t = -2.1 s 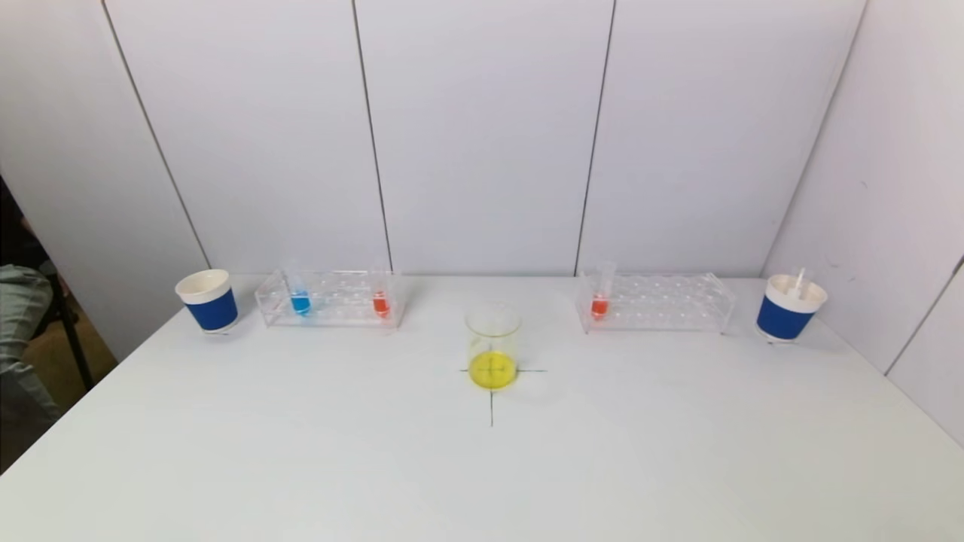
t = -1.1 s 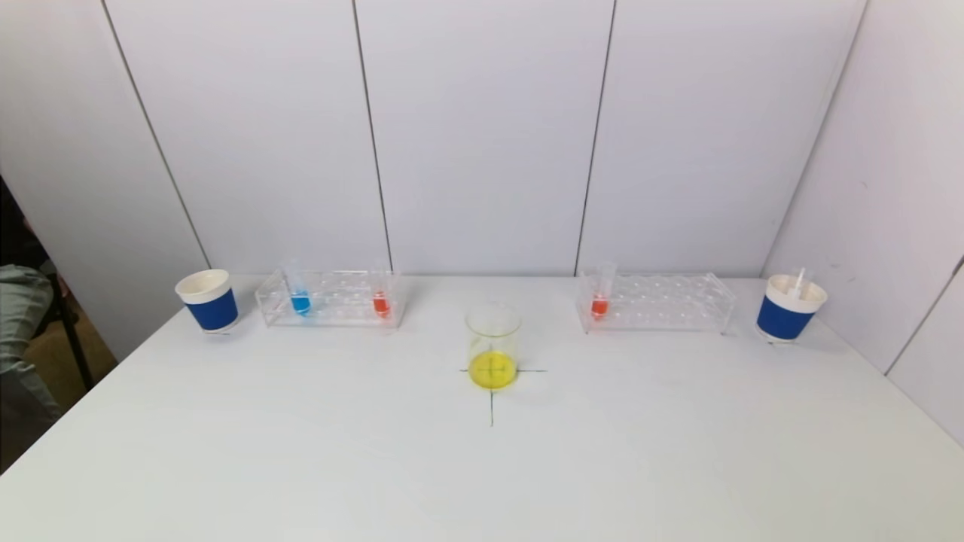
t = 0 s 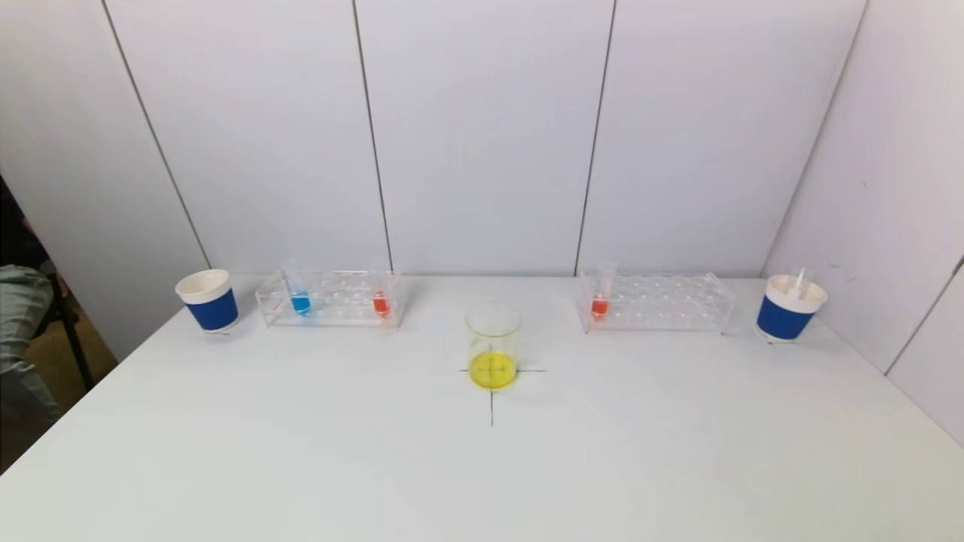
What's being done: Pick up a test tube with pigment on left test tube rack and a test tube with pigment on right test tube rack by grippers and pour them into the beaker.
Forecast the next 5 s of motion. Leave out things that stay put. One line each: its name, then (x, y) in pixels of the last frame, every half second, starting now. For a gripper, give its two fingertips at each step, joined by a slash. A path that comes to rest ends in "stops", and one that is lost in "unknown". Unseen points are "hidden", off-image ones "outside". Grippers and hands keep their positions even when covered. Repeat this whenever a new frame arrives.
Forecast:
robot's left gripper: outside outside (65, 215)/(171, 220) (213, 224)/(296, 227) (293, 251)/(362, 254) (318, 276)/(381, 280) (330, 277)/(390, 280) (333, 271)/(391, 273) (337, 266)/(394, 267) stops

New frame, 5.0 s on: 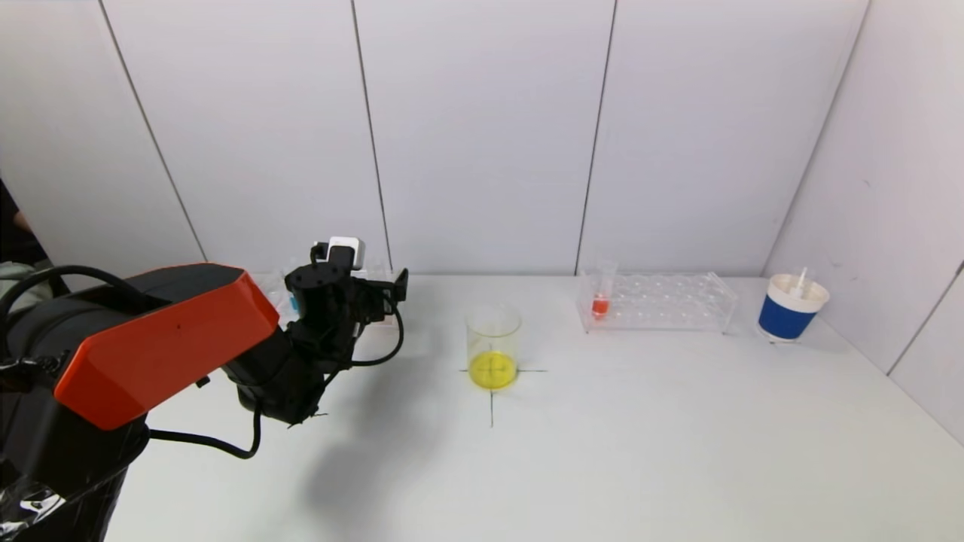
test tube with red pigment: (380, 291) (380, 291) (380, 291) (380, 291) (380, 291) (380, 291) (380, 291) (379, 289) (376, 268) (370, 226) (391, 182)
robot's left gripper: (344, 263)/(400, 265) (345, 263)/(401, 264) (347, 262)/(403, 263) (348, 263)/(403, 265) (348, 263)/(403, 265) (361, 263)/(390, 264) (369, 263)/(382, 264) (368, 262)/(381, 262) (364, 241)/(377, 241) (359, 194)/(373, 194) (384, 146)/(399, 146)

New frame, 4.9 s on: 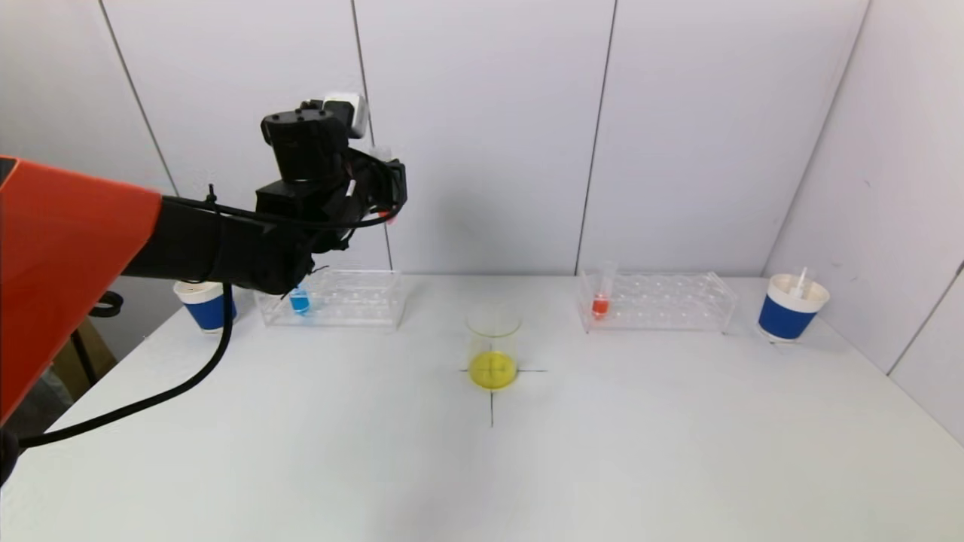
test tube with red pigment: (383, 184) (441, 173) (478, 187) (480, 203) (476, 222) (474, 236) (473, 249) (473, 255) (473, 256) stops
robot's left gripper: (377, 149)/(392, 150) (440, 134)/(454, 137) (484, 150)/(495, 157) (492, 174)/(499, 186) (493, 199)/(497, 214) (491, 225)/(493, 241) (490, 233)/(490, 249) (490, 237)/(491, 252) (489, 238)/(489, 253) (490, 244)/(490, 259) (490, 252)/(489, 266)

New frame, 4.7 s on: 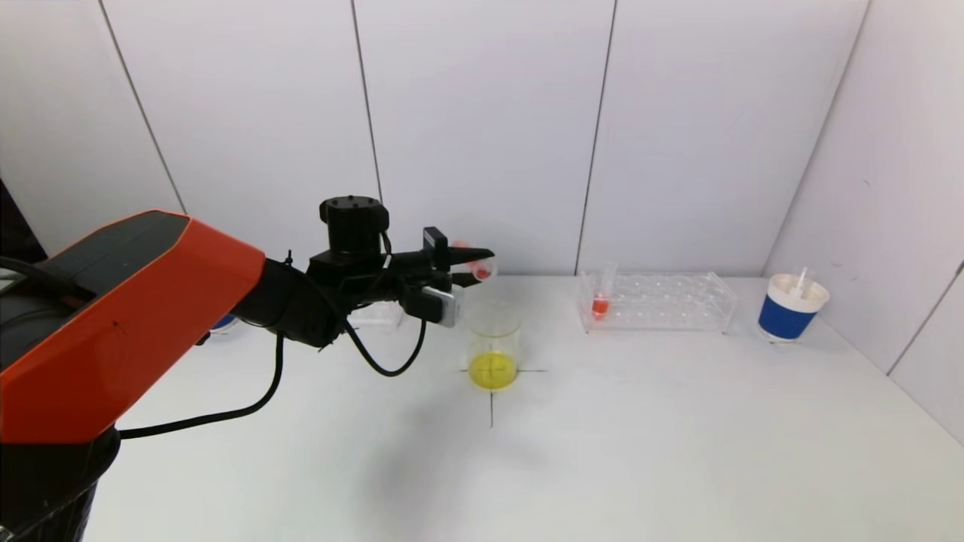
test tube with red pigment: (473, 262) (474, 263) (474, 262) (477, 255) (477, 253) (477, 253) (478, 255) (473, 247) (427, 210) (323, 178) (190, 171)
robot's left gripper: (490, 249)/(489, 264) (490, 253)/(489, 266) (491, 253)/(490, 267) (493, 251)/(491, 264) (495, 246)/(492, 258) (495, 247)/(492, 259) (495, 245)/(491, 256) (494, 239)/(494, 254) (450, 172)/(459, 186) (291, 115)/(309, 120) (144, 121)/(165, 121)

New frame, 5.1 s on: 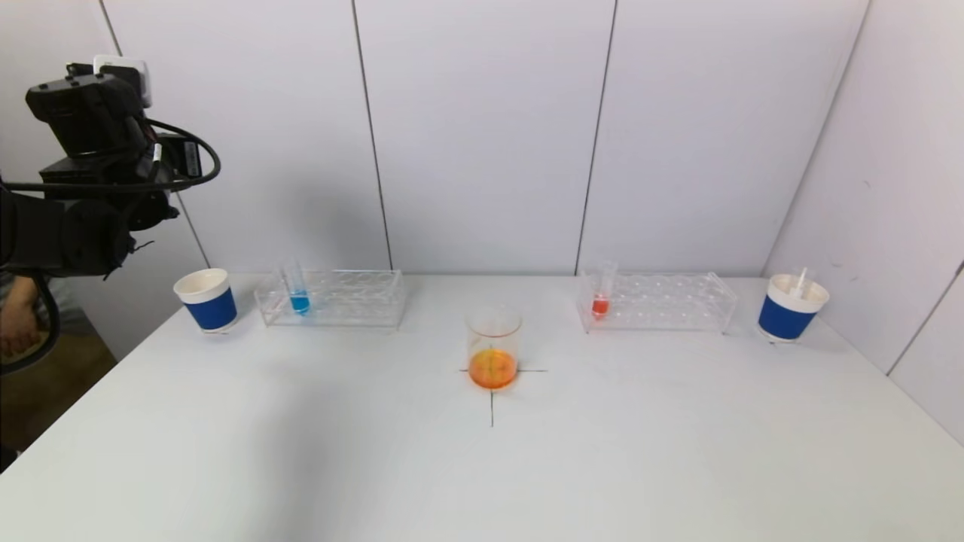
test tube with red pigment: (172, 170) (178, 215) (192, 244) (202, 262) (206, 275) (205, 275) (204, 286) stops
robot's left gripper: (134, 131)/(155, 131) (135, 195)/(153, 192) (162, 217)/(178, 215) (181, 235)/(196, 233) (188, 245)/(202, 243) (186, 244)/(201, 242) (167, 245)/(217, 237) (155, 236)/(221, 226) (129, 203)/(211, 194) outside/(122, 215) outside

